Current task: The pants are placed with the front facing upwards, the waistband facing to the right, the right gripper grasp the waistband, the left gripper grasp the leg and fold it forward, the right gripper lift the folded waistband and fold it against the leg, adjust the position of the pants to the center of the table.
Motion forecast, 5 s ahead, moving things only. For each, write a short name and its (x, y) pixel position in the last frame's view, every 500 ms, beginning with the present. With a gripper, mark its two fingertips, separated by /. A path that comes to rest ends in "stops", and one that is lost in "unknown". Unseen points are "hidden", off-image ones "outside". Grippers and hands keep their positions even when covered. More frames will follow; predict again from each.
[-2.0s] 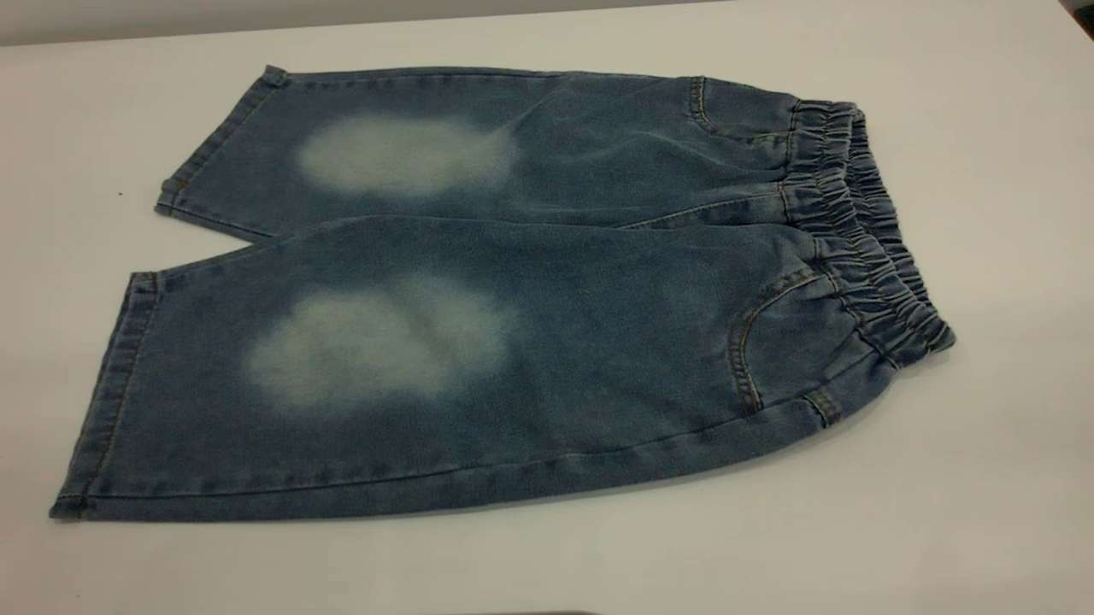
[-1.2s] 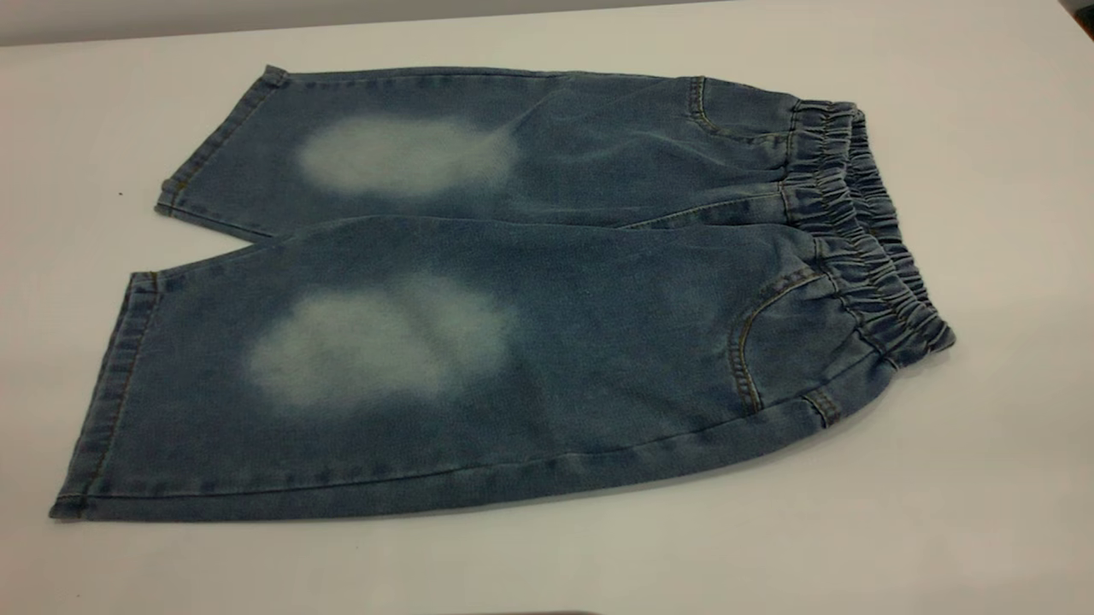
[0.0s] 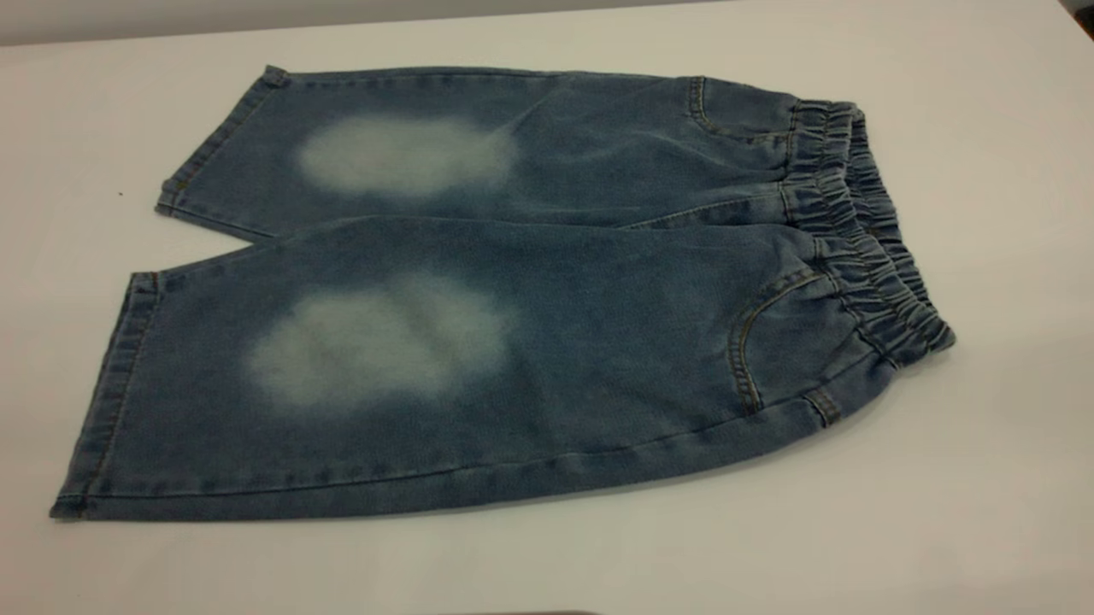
left gripper: outside outside outside (71, 203)/(1, 210) (96, 201)/(7, 204) (97, 200)/(9, 202) (76, 223)/(6, 227) (20, 326)/(6, 332) (57, 441)/(27, 433) (96, 488)/(61, 479) (99, 488)/(69, 483)
right gripper: outside outside (966, 248)/(1084, 289) (892, 270)/(989, 321) (889, 302)/(971, 365) (860, 305)/(929, 365) (853, 313)/(900, 358) (873, 339)/(888, 354) (871, 335)/(886, 351) stops

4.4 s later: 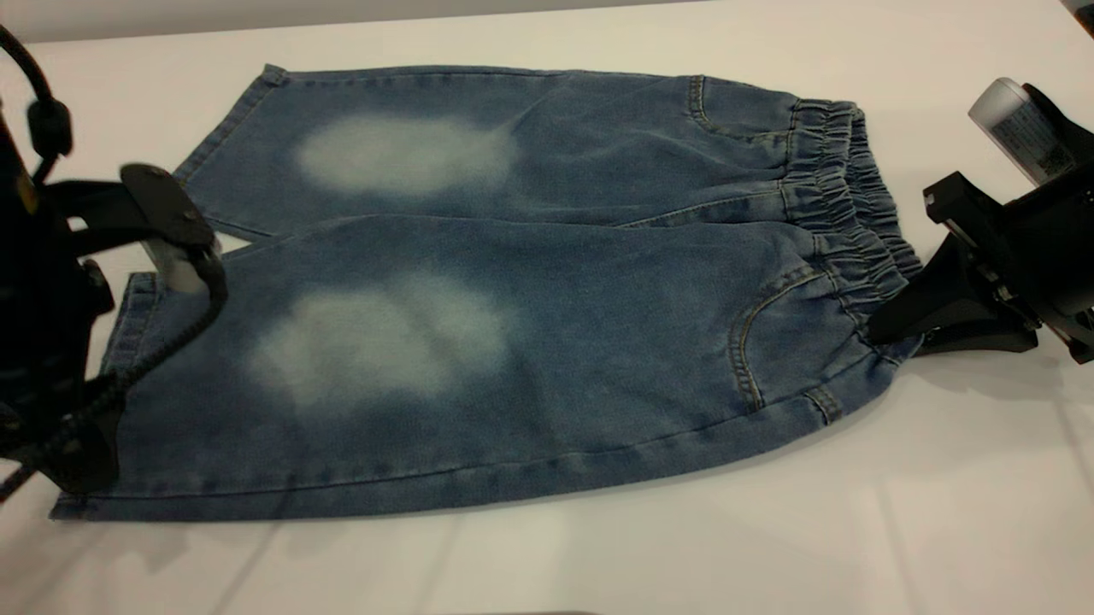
blue denim pants: (492, 290) (491, 290) (489, 289) (488, 289) (485, 289) (491, 282) (505, 257) (527, 251) (539, 247) (556, 239) (582, 233)
left gripper: (96, 489)/(60, 478) (99, 488)/(68, 483) (102, 487)/(77, 487) (98, 497)/(77, 500) (92, 514)/(75, 516) (85, 468)/(70, 472) (70, 348)/(56, 355) outside (123, 116)/(111, 130) (174, 109)/(160, 123) (260, 97)/(241, 111)
right gripper: (868, 333)/(885, 350) (866, 332)/(883, 349) (864, 332)/(881, 349) (863, 331)/(880, 349) (862, 331)/(879, 349) (864, 322)/(881, 339) (871, 295)/(888, 314) (923, 283)/(939, 305) (946, 225)/(960, 250) (929, 192)/(942, 220) (914, 202)/(924, 233)

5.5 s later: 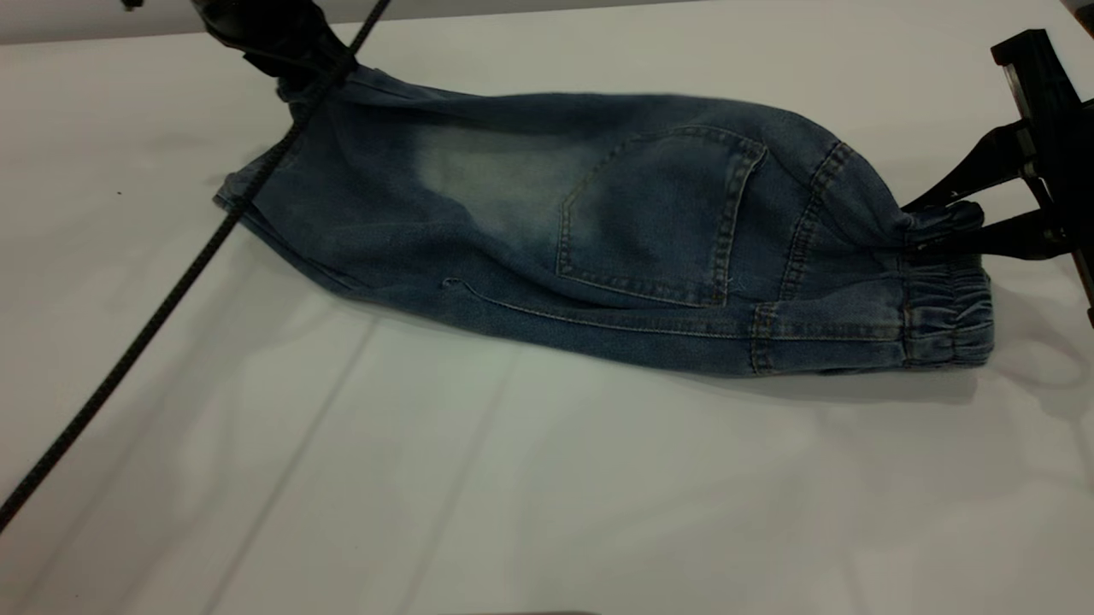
blue denim pants: (607, 227) (605, 229) (603, 230) (604, 231) (605, 231) (574, 215) (562, 204) (561, 211) (558, 209) (554, 204) (554, 199)
left gripper: (342, 85)/(320, 99) (306, 77)/(262, 72) (269, 68)/(204, 45) (250, 69)/(176, 39) (284, 77)/(215, 46) (472, 147)/(436, 154) (622, 253)/(592, 261) (658, 277)/(623, 282) (609, 280)/(579, 284) (547, 285)/(526, 290) (533, 231)/(479, 241)
right gripper: (899, 212)/(908, 246) (890, 252)/(930, 321) (881, 293)/(952, 397) (890, 282)/(967, 396) (918, 282)/(961, 325) (887, 185)/(906, 206) (855, 38)/(868, 55) (848, 0)/(861, 6) outside outside outside

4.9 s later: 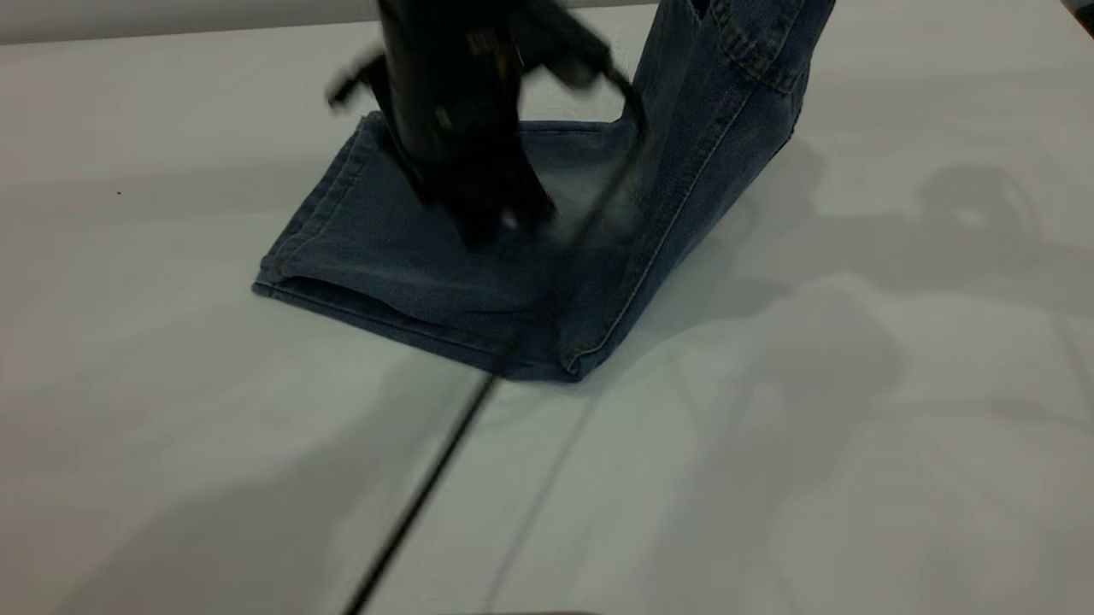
blue denim pants: (556, 198) (544, 205) (530, 202) (481, 216) (463, 237) (462, 240) (463, 242) (472, 242) (499, 241) (513, 241) (513, 241)
right gripper: outside outside outside (342, 27)/(359, 46) (261, 34)/(356, 56) (234, 86)/(366, 97) (259, 162)/(385, 191) (324, 238)/(429, 280) (392, 286)/(499, 305) (385, 248)/(499, 231) outside

